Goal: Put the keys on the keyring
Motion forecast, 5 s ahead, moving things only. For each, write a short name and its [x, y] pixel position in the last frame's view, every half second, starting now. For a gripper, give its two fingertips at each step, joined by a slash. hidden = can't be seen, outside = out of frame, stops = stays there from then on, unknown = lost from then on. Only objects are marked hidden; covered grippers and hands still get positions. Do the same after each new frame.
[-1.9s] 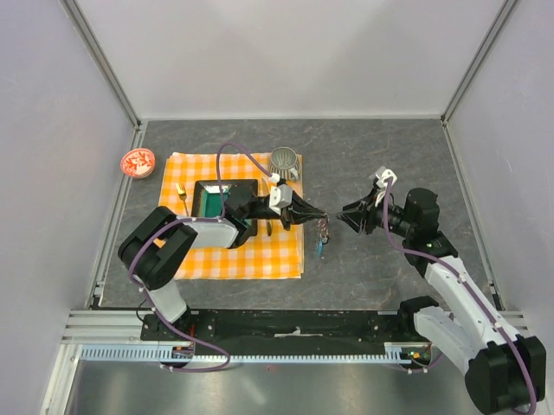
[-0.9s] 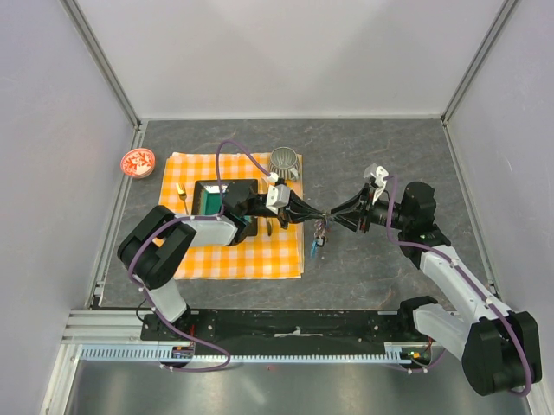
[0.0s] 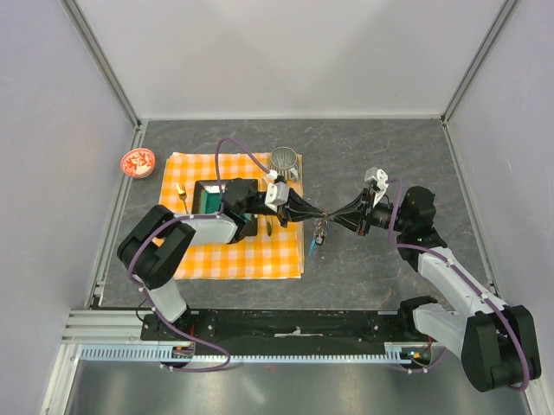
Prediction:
key with black tag: [319, 239] [321, 242] [323, 243] [320, 243] [314, 240] [319, 236] [323, 233] [327, 238] stops
robot's left gripper: [325, 215]/[325, 215] [323, 215]/[323, 215] [322, 216]/[322, 216] [323, 216]/[323, 216] [326, 216]/[326, 216] [335, 212]/[335, 212] [342, 208]/[342, 208] [341, 212]/[341, 212] [339, 213]/[339, 213] stops
robot's right gripper: [329, 216]/[329, 216] [329, 218]/[329, 218] [328, 219]/[328, 219] [325, 221]/[325, 221] [325, 221]/[325, 221] [330, 216]/[330, 216] [330, 211]/[331, 210] [330, 216]/[334, 212] [337, 215]/[344, 209] [338, 213]/[344, 208] [333, 223]/[338, 218]

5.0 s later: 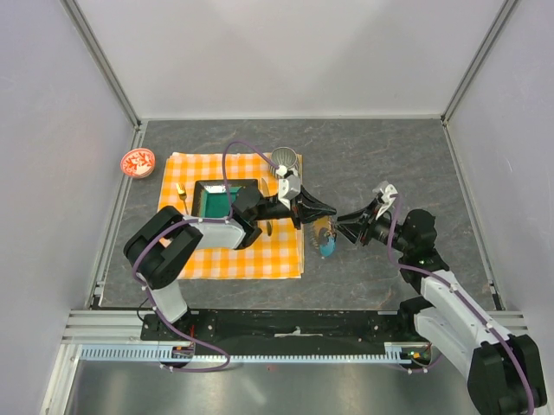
large metal keyring with blue handle: [325, 235] [325, 236] [321, 234] [330, 222] [326, 231] [327, 230] [329, 236] [327, 234] [328, 233] stops
robot's left gripper: [336, 211]/[336, 211] [337, 211]/[337, 211] [337, 212]/[337, 212] [323, 189]/[322, 201] [331, 204]/[330, 214] [333, 206]/[332, 215] [334, 213]/[334, 213] [331, 217]/[331, 217] [333, 206]/[333, 206] stops
robot's right gripper: [333, 223]/[338, 218] [331, 216]/[335, 210] [331, 214]/[331, 214] [339, 203]/[339, 203] [336, 212]/[336, 212] [336, 215]/[336, 215] [336, 215]/[336, 215] [341, 213]/[348, 205] [338, 223]/[345, 216] [337, 217]/[344, 210] [337, 212]/[343, 206]

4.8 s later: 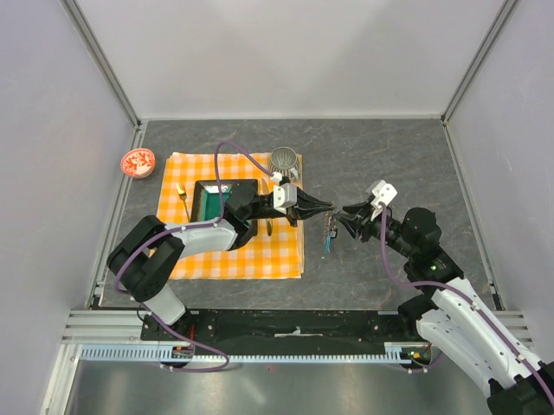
large metal keyring with blue handle: [329, 230] [323, 226] [318, 221] [313, 218] [312, 216] [330, 229] [335, 230] [330, 231] [325, 234] stops
key with black tag: [333, 233] [327, 231] [321, 230] [314, 227] [321, 228] [332, 232] hidden [336, 235] stops
robot's right gripper: [336, 214]/[343, 207] [337, 210]/[337, 210] [333, 211]/[333, 211] [330, 212]/[330, 212] [328, 209]/[328, 209] [334, 226]/[339, 219] [344, 213]/[352, 205] [340, 213]/[349, 204] [329, 226]/[335, 217] [340, 215]/[348, 208] [335, 221]/[343, 214]

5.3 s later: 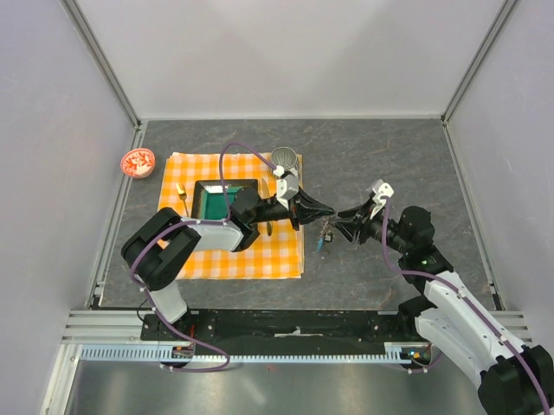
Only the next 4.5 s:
large metal keyring with blue handle: [325, 233] [322, 228] [321, 229] [327, 218] [341, 231] [345, 233] [347, 234] [341, 240] [332, 245] [332, 245]
key with black tag: [328, 237] [325, 235] [324, 234] [336, 230] [343, 228] hidden hidden [361, 256] [349, 275] [349, 275]
key with red tag: hidden hidden hidden hidden [319, 231] hidden hidden hidden [340, 221] [340, 221]
key with blue tag: hidden hidden hidden hidden [346, 212] hidden hidden hidden [371, 262] [371, 262]
robot's left gripper: [334, 211]/[334, 211] [334, 209]/[334, 209] [335, 207]/[335, 207] [334, 207]/[334, 207] [334, 207]/[334, 209] [322, 179]/[328, 197] [250, 168]/[274, 179] [192, 202]/[219, 207] [187, 207]/[216, 212] [167, 203]/[198, 206]
robot's right gripper: [332, 220]/[339, 213] [331, 219]/[337, 212] [328, 216]/[336, 208] [337, 214]/[337, 214] [348, 205]/[348, 205] [355, 203]/[355, 203] [367, 198]/[367, 198] [372, 234]/[384, 237] [403, 207]/[429, 216] [437, 206]/[471, 220]

